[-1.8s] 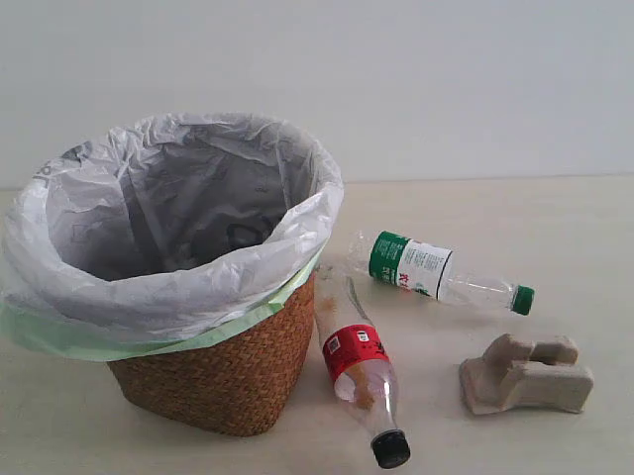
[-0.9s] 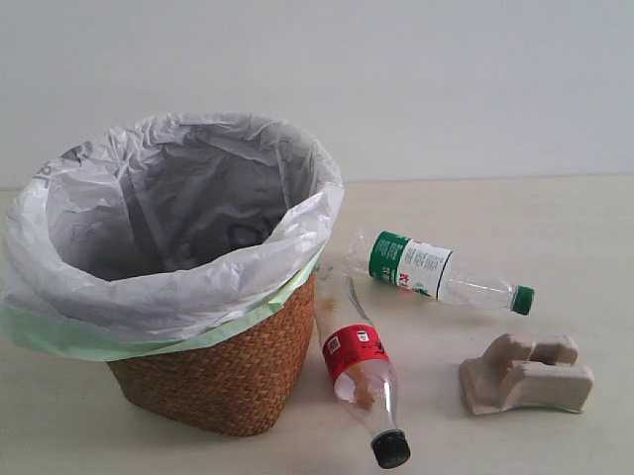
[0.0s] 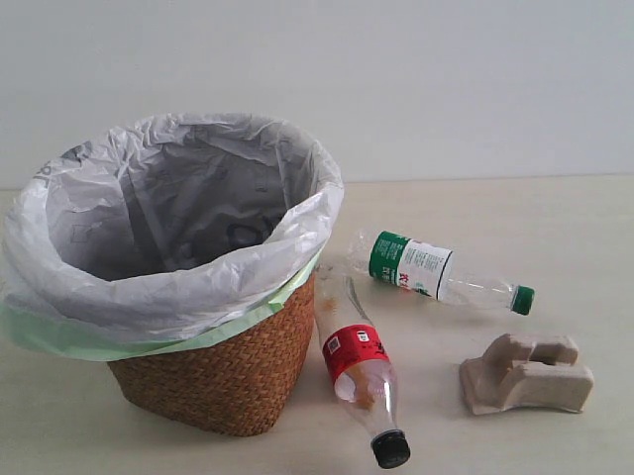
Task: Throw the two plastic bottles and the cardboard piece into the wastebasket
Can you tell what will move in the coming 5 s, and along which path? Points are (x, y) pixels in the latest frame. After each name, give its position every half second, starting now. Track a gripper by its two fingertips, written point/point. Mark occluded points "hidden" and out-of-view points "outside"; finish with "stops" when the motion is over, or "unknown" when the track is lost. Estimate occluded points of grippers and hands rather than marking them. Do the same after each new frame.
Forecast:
beige molded cardboard piece: (526, 375) (526, 375) (526, 375) (526, 375) (525, 372) (523, 365) (522, 361) (508, 362) (484, 361) stops
robot's right gripper: outside outside (620, 309)/(632, 289) (559, 361)/(566, 309) (556, 374)/(556, 316) (545, 394)/(540, 337) (529, 382)/(526, 336) (526, 391)/(530, 351) (521, 312)/(521, 312) (498, 354)/(522, 312) (471, 369)/(493, 322)

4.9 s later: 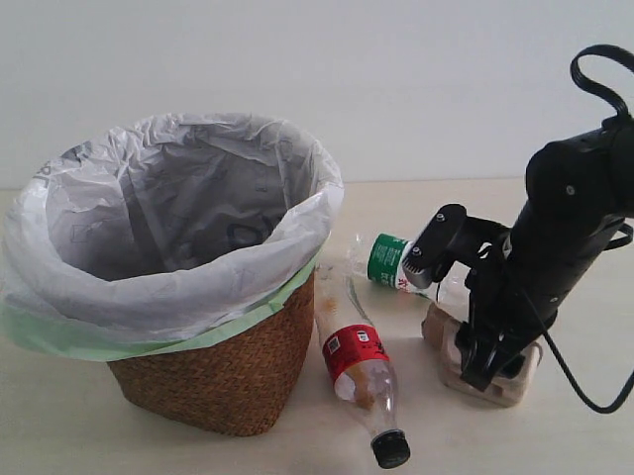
beige molded cardboard piece: (482, 358) (482, 358) (485, 352) (491, 338) (537, 259) hidden hidden hidden hidden hidden hidden
robot's right gripper: (473, 372)/(495, 325) (469, 380)/(491, 329) (469, 403)/(489, 353) (473, 379)/(497, 346) (485, 296)/(529, 275) (556, 290)/(609, 272) outside (401, 145)/(451, 150) (318, 71)/(397, 76) (449, 186)/(494, 149) (457, 250)/(495, 208)

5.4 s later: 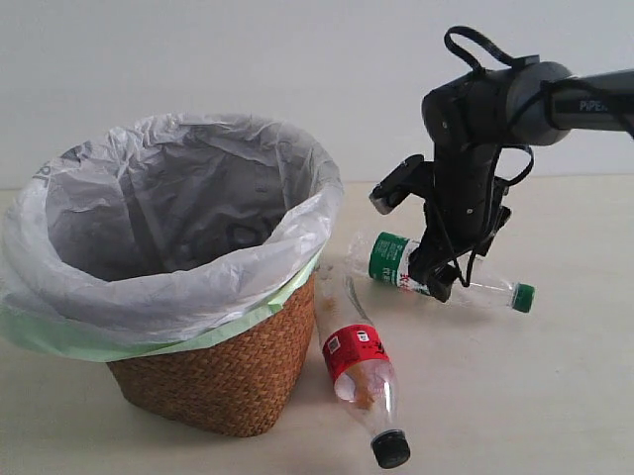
green-label plastic bottle: (438, 274) (436, 273) (446, 278) (497, 287) (576, 283) (534, 268) (156, 241) (178, 253) stops
robot's right gripper: (440, 295)/(475, 255) (432, 301)/(459, 272) (432, 303)/(468, 279) (477, 323)/(534, 309) (583, 320)/outside (513, 235)/(578, 237) outside/(357, 26) (416, 101)/(486, 94) (436, 262)/(513, 243) (371, 340)/(428, 338) (367, 360)/(424, 354)

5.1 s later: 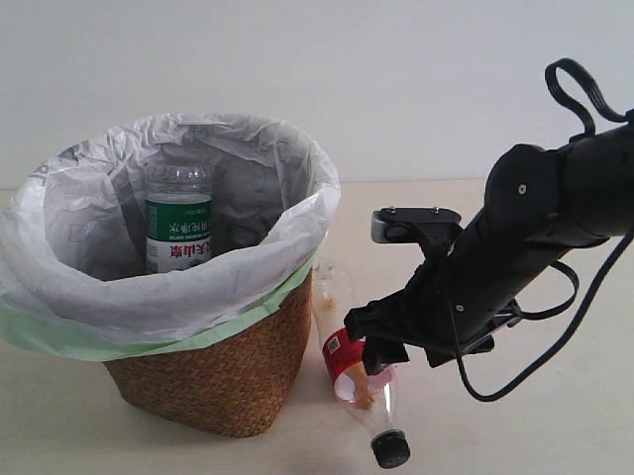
green-label plastic bottle: (178, 253) (178, 253) (178, 253) (178, 253) (178, 253) (178, 253) (178, 253) (178, 253) (178, 253) (181, 253) (191, 251)
red-label plastic bottle: (359, 362) (356, 359) (356, 358) (351, 358) (352, 349) (355, 343) (446, 336) (555, 328) (615, 318) (568, 300) (392, 294)
robot's right gripper: (367, 364)/(424, 357) (364, 359)/(419, 351) (354, 350)/(409, 344) (323, 347)/(377, 337) (331, 369)/(382, 356) (335, 364)/(381, 352) (399, 339)/(449, 335) (531, 344)/(593, 335) (605, 328)/outside (604, 330)/outside (453, 201)/(509, 196)

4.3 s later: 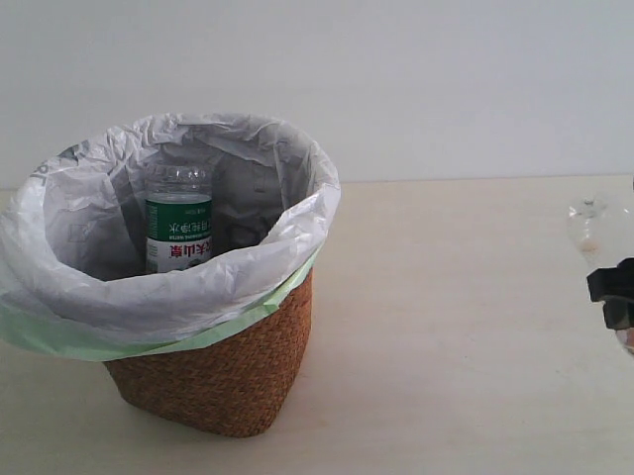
green-label plastic bottle: (178, 253) (188, 252) (197, 250) (205, 251) (210, 255) stops
red-label plastic bottle: (627, 302) (451, 296) (274, 290) (180, 289) (210, 295) stops
robot's right gripper: (614, 317)/outside (571, 297)/(632, 300) outside (356, 67)/(389, 59) (433, 188)/(448, 184) (475, 260)/(491, 257) (523, 215)/(538, 213) outside outside outside outside

